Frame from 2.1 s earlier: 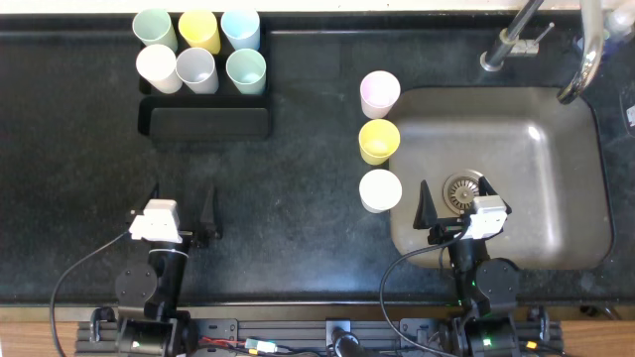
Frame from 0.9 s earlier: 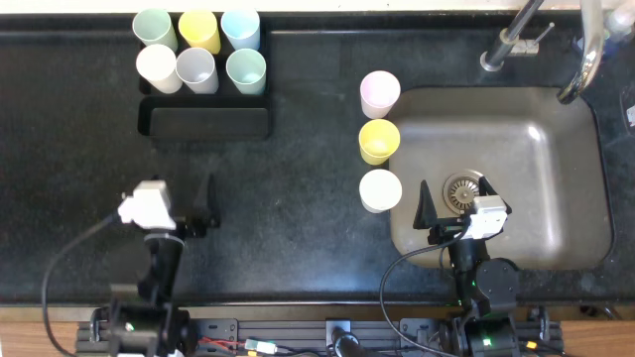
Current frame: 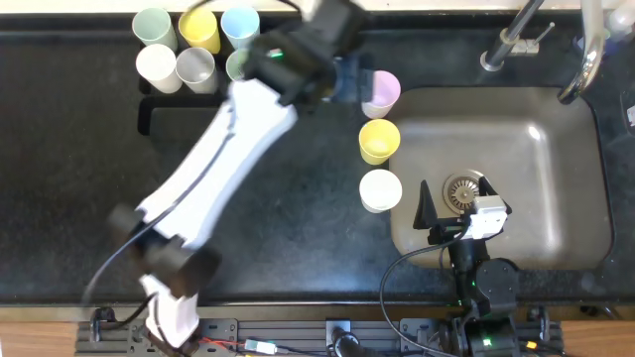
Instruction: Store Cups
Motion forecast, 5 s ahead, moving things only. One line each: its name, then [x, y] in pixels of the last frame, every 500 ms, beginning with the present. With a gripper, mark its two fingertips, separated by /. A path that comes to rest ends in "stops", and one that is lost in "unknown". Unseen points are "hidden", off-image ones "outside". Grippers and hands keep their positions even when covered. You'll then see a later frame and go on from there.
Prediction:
pink cup: [379, 94] [379, 94] [378, 93] [332, 83] [162, 62] [148, 103] [157, 106] [154, 111] stops
left gripper: [314, 87]/[368, 91] [348, 97]/[389, 99] [357, 96]/[375, 98] [315, 84]/[322, 86] [140, 66]/[148, 68] [130, 102]/[137, 103] [140, 103]/[147, 104] [133, 106]/[153, 105] [189, 116]/[217, 117] [261, 129]/[295, 131] [334, 141]/[373, 146]

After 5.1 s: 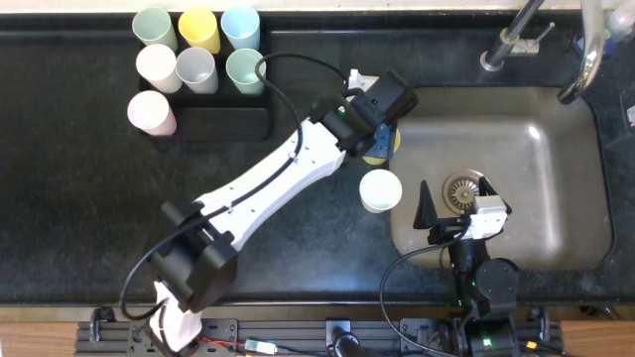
yellow cup: [379, 142] [379, 140] [379, 138] [179, 94] [190, 104] [193, 111] stops
left gripper: [348, 144]/[389, 149] [356, 142]/[381, 145] [293, 122]/[300, 124] [173, 105]/[181, 107] [179, 116]/[186, 118] [184, 122]/[191, 124] [179, 121]/[195, 124] [173, 118]/[198, 122] [52, 0]/[132, 0] [118, 120]/[187, 117] [148, 173]/[208, 174]

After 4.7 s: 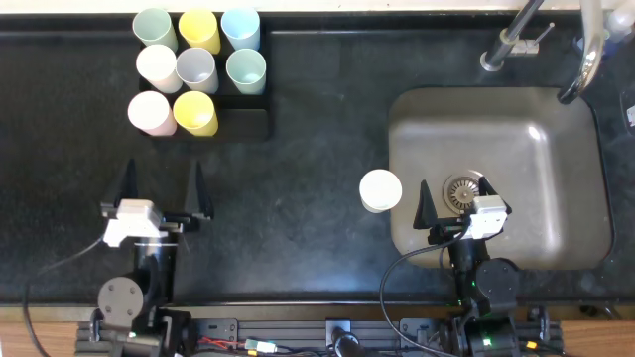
white cup: [380, 190] [380, 190] [380, 190] [380, 190] [380, 190] [380, 190] [380, 190] [380, 189] [372, 173] [319, 114] [249, 95]
left gripper: [132, 158]/[196, 159] [159, 182]/[215, 184] stops
right gripper: [424, 179]/[482, 177] [424, 179]/[482, 177] [424, 179]/[482, 177] [424, 179]/[482, 177] [421, 180]/[480, 177] [410, 183]/[466, 182] [398, 187]/[453, 187] [388, 189]/[430, 189] [385, 173]/[392, 173] [338, 125]/[345, 123] [265, 105]/[272, 102]

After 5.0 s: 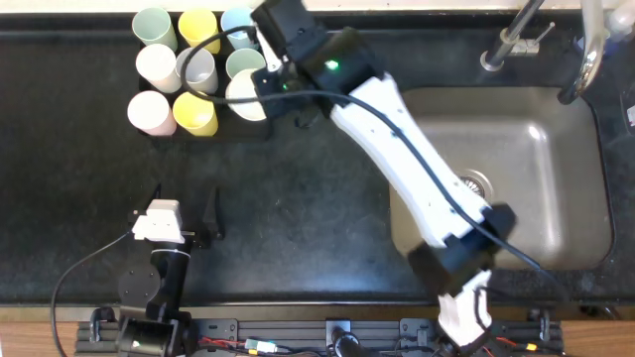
white cup: [249, 95] [246, 106] [248, 109] [246, 110] [241, 110] stops
right gripper: [265, 105]/[272, 102] [255, 112]/[262, 109] [255, 115]/[262, 112] [253, 118]/[265, 113] [252, 118]/[271, 111] [336, 97]/[380, 86] [403, 112]/[465, 106] [417, 152]/[479, 149] [422, 177]/[484, 173] [428, 178]/[489, 176] [447, 174]/[510, 178]

